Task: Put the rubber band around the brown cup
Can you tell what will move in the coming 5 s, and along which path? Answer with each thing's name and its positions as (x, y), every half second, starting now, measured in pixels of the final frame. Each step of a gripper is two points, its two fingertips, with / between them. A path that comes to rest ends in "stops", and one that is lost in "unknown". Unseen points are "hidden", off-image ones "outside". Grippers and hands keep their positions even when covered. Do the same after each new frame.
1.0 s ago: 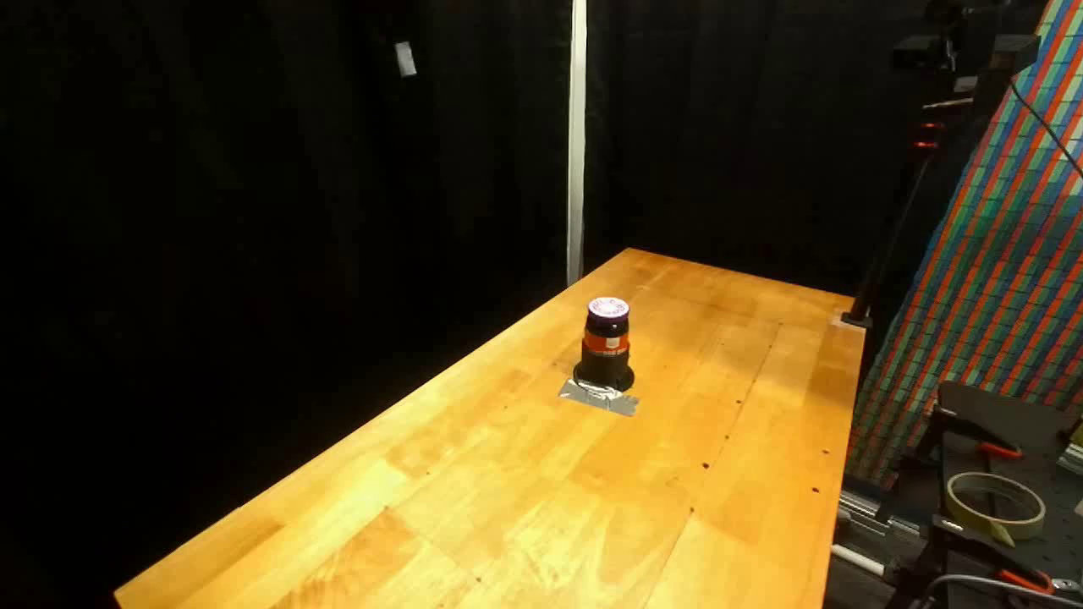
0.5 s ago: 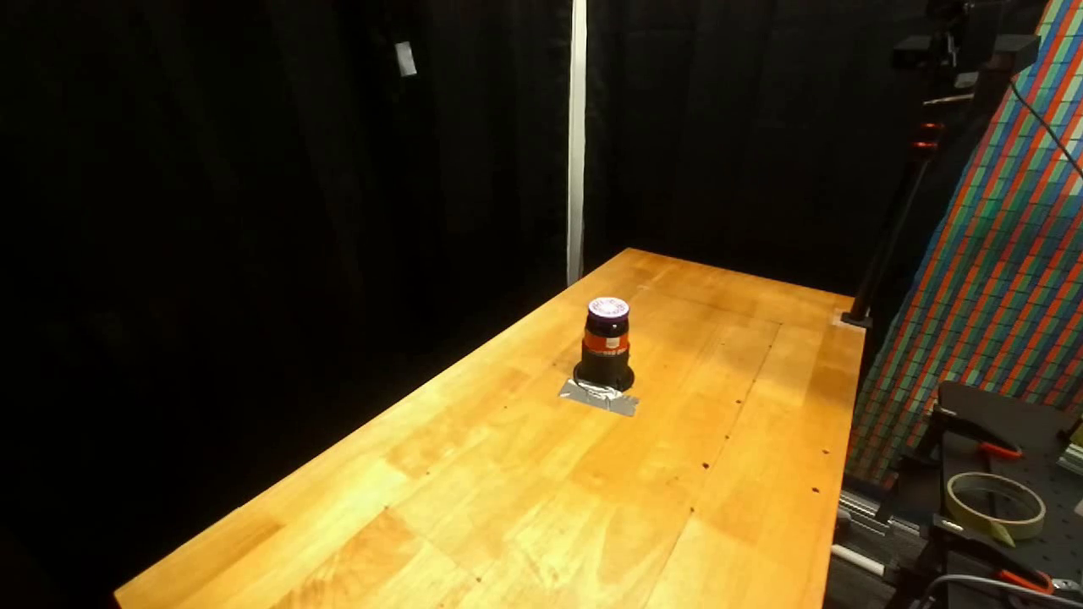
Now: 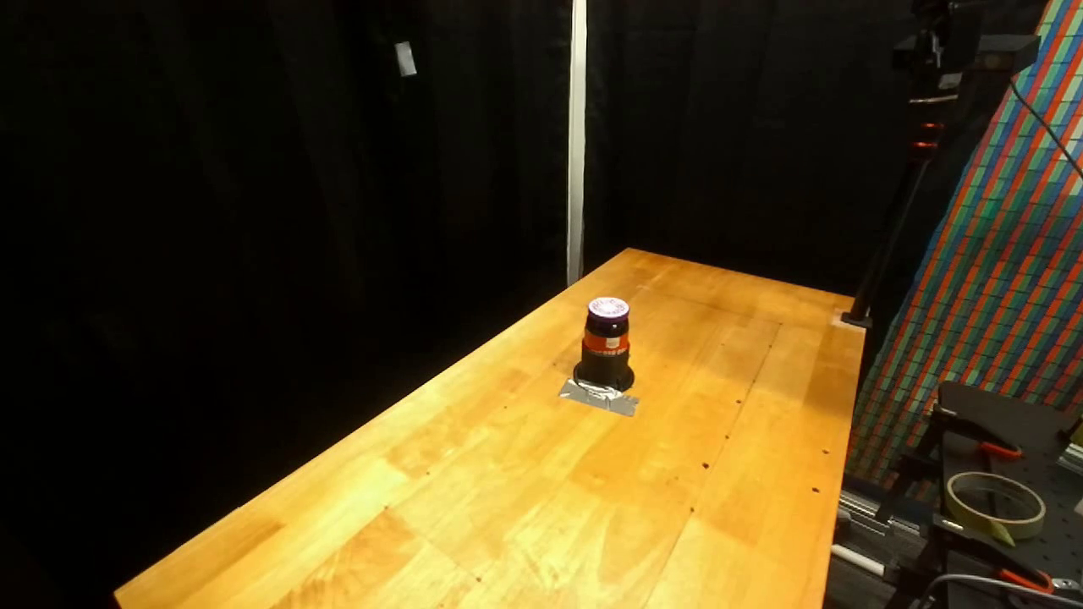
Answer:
thin rubber band: (932, 100) (809, 147) (685, 195) (646, 245) (620, 281) (615, 295) (609, 309) (612, 314) (619, 316) (619, 324) (619, 332)
gripper: (918, 113)/(937, 112) (799, 131)/(799, 145) (693, 191)/(680, 209) (653, 249)/(641, 268) (618, 276)/(604, 296) (599, 292)/(583, 312) (608, 311)/(594, 332) (624, 305)/(611, 325) (643, 308)/(631, 325) (652, 325)/(642, 342) (644, 333)/(636, 354)

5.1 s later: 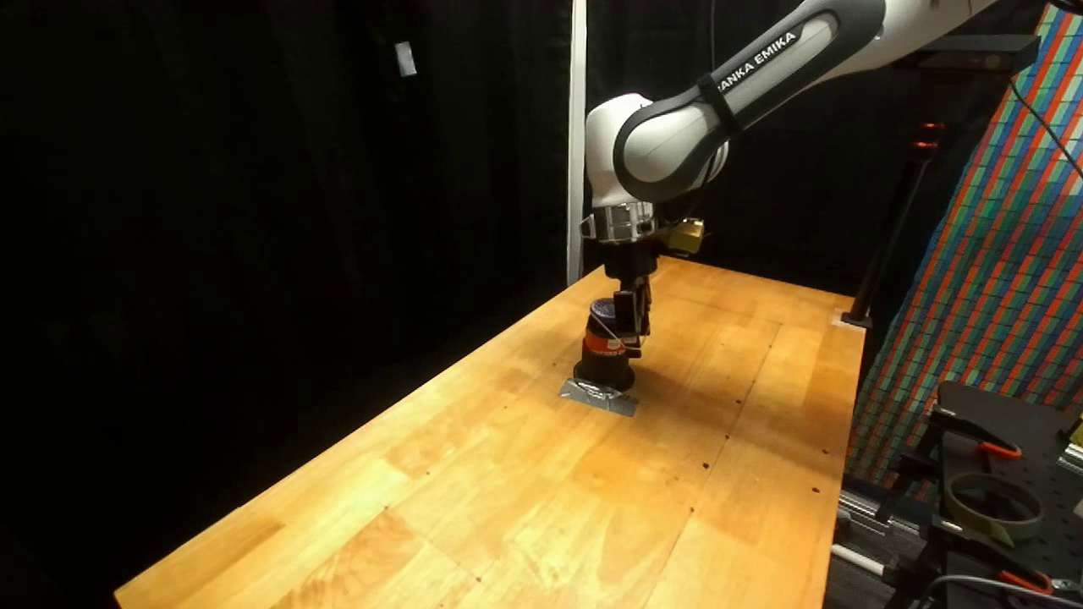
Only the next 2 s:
gripper: (644, 334)/(635, 356) (641, 332)/(630, 356) (643, 332)/(637, 344) (652, 323)/(652, 323) (652, 317)/(652, 317)

